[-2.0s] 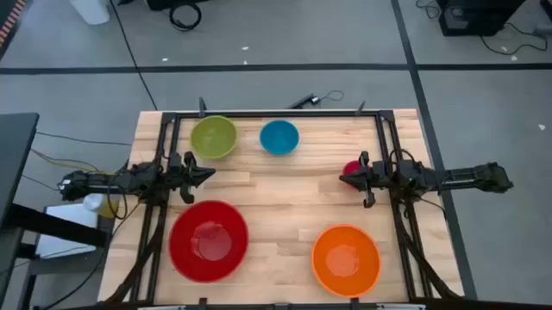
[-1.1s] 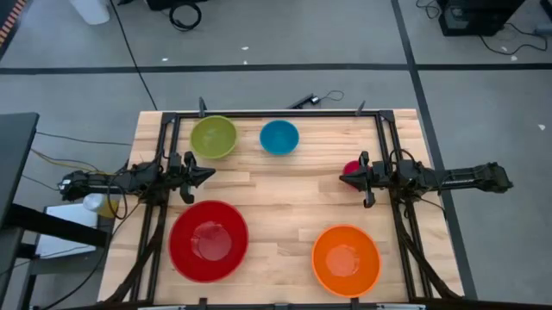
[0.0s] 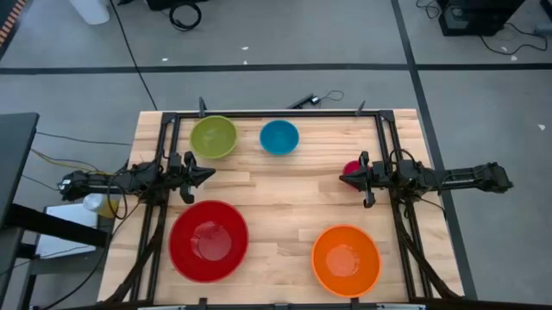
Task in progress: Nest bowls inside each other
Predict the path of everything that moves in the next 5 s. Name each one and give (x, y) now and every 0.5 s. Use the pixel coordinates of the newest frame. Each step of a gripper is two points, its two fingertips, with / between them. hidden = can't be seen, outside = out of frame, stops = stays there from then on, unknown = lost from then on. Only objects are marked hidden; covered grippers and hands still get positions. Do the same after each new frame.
robot's left gripper: (215, 171)/(215, 171) (214, 169)/(214, 169) (208, 147)/(208, 147) (218, 127)/(218, 127) (233, 131)/(233, 131) (232, 130)/(232, 130) (215, 188)/(215, 188) (198, 193)/(199, 194) (204, 186)/(207, 191) (208, 182)/(210, 188) (212, 173)/(214, 179)
robot's right gripper: (339, 178)/(339, 177) (339, 178)/(339, 177) (343, 163)/(343, 162) (358, 134)/(358, 134) (342, 124)/(342, 124) (307, 138)/(307, 138) (292, 165)/(293, 164) (299, 150)/(303, 146) (295, 127)/(301, 124) (290, 173)/(295, 171) (256, 192)/(261, 190)

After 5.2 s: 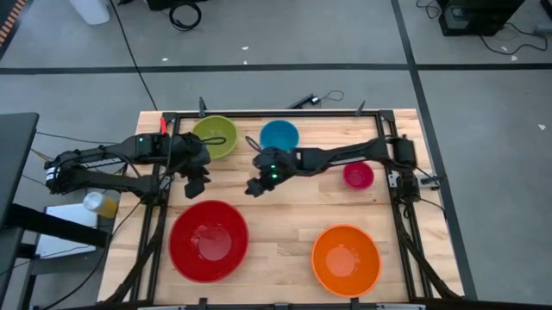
large red bowl: (208, 241) (208, 241) (217, 234) (249, 210) (269, 196) (276, 193) stops
robot's left gripper: (209, 174)/(210, 180) (208, 174)/(210, 180) (213, 170)/(215, 177) (213, 171)/(216, 176) (214, 173)/(216, 179) (217, 171)/(220, 177) (224, 156)/(227, 162) (247, 143)/(250, 146) (252, 139)/(254, 140) (258, 136)/(260, 138) (266, 158)/(269, 162)
robot's right gripper: (244, 194)/(249, 192) (232, 212)/(238, 208) (241, 211)/(242, 210) (274, 181)/(275, 180) (296, 174)/(298, 172) (307, 169)/(313, 165) (321, 180)/(328, 177) (311, 193)/(314, 188) (325, 175)/(327, 169) (332, 185)/(333, 179) (341, 208)/(342, 202)

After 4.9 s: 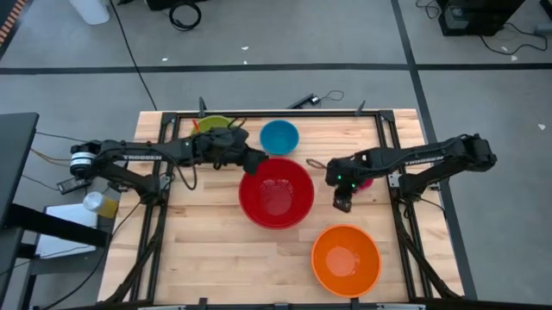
orange bowl: (346, 261) (346, 261) (346, 261) (335, 257) (286, 195) (280, 198) stops
robot's left gripper: (265, 153)/(269, 156) (259, 168)/(262, 173) (254, 184)/(256, 189) (252, 192)/(255, 197) (251, 182)/(254, 186) (238, 170)/(242, 175) (233, 160)/(238, 164) (224, 151)/(230, 156) (229, 147)/(235, 151) (217, 139)/(223, 142) (203, 132)/(209, 134)
robot's right gripper: (335, 201)/(336, 195) (350, 228)/(350, 220) (344, 237)/(346, 228) (342, 231)/(342, 230) (303, 178)/(304, 177) (294, 182)/(296, 181) (295, 170)/(299, 165) (309, 148)/(314, 143) (304, 141)/(308, 136) (266, 136)/(271, 133) (234, 128)/(241, 125)

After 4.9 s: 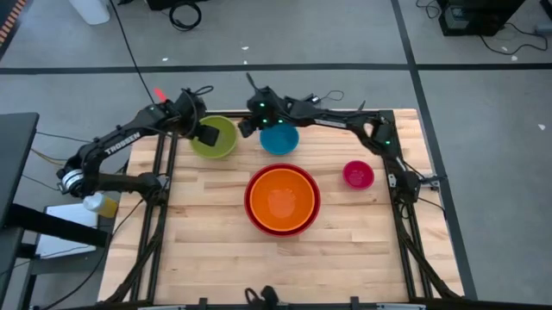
green bowl: (214, 137) (214, 137) (216, 143) (241, 146) (267, 149) (293, 152) (289, 172) (285, 192) (284, 200) stops
robot's left gripper: (203, 132)/(210, 135) (202, 135)/(208, 138) (201, 136)/(208, 139) (206, 134)/(212, 137) (225, 113)/(229, 117) (229, 111)/(231, 118) (234, 115)/(237, 121) (235, 117)/(238, 123) (231, 123)/(235, 128) (226, 126)/(231, 131) (224, 129)/(228, 134)
robot's right gripper: (238, 126)/(243, 123) (232, 138)/(241, 137) (233, 140)/(236, 140) (243, 126)/(244, 126) (292, 107)/(293, 107) (307, 131)/(308, 131) (292, 169)/(293, 168) (291, 182)/(293, 179) (283, 167)/(287, 161) (278, 155)/(282, 149) (263, 137)/(268, 131)

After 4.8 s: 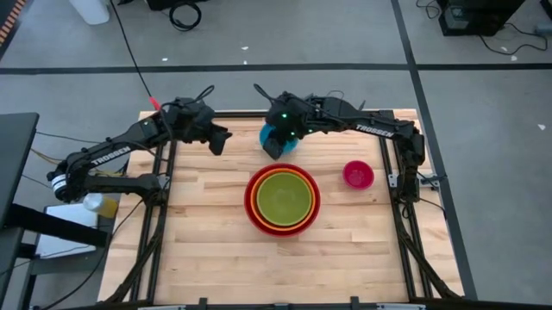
blue bowl: (279, 137) (279, 137) (279, 137) (279, 137) (279, 137) (275, 137) (269, 137) (269, 137) (275, 145) (286, 193) (287, 196)
robot's left gripper: (227, 130)/(231, 134) (226, 127)/(230, 132) (238, 130)/(241, 135) (231, 130)/(233, 134) (222, 127)/(226, 130) (228, 131)/(232, 133) (230, 135)/(234, 137) (229, 134)/(233, 137) (230, 128)/(234, 131) (242, 113)/(246, 116) (243, 116)/(247, 120)
robot's right gripper: (265, 141)/(270, 135) (263, 140)/(268, 135) (298, 142)/(305, 139) (310, 141)/(316, 138) (301, 133)/(307, 132) (295, 134)/(301, 133) (284, 135)/(290, 135) (280, 136)/(285, 136) (286, 141)/(287, 141) (296, 181)/(297, 180) (301, 179)/(307, 174)

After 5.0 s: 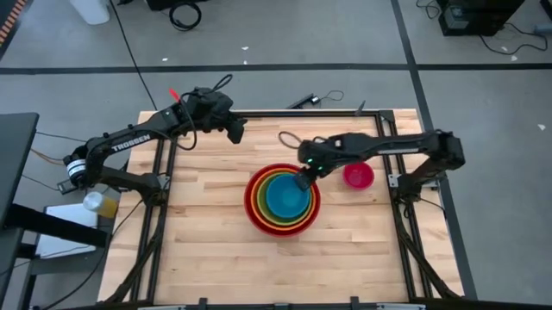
small pink bowl: (358, 175) (358, 175) (358, 175) (322, 170) (293, 174) (287, 203) stops
robot's left gripper: (243, 116)/(247, 120) (247, 123)/(251, 127) (251, 128)/(254, 132) (252, 131)/(255, 135) (252, 131)/(255, 135) (252, 134)/(256, 138) (231, 115)/(234, 117) (224, 98)/(226, 102) (211, 143)/(210, 148) (222, 165)/(221, 171) (213, 158)/(213, 164)
robot's right gripper: (301, 179)/(307, 174) (354, 167)/(362, 163) (363, 173)/(371, 171) (346, 169)/(347, 169) (295, 168)/(295, 167) (288, 193)/(292, 187) (292, 148)/(298, 142) (270, 134)/(272, 130) (296, 145)/(296, 145) (344, 153)/(344, 153) (356, 157)/(356, 157)

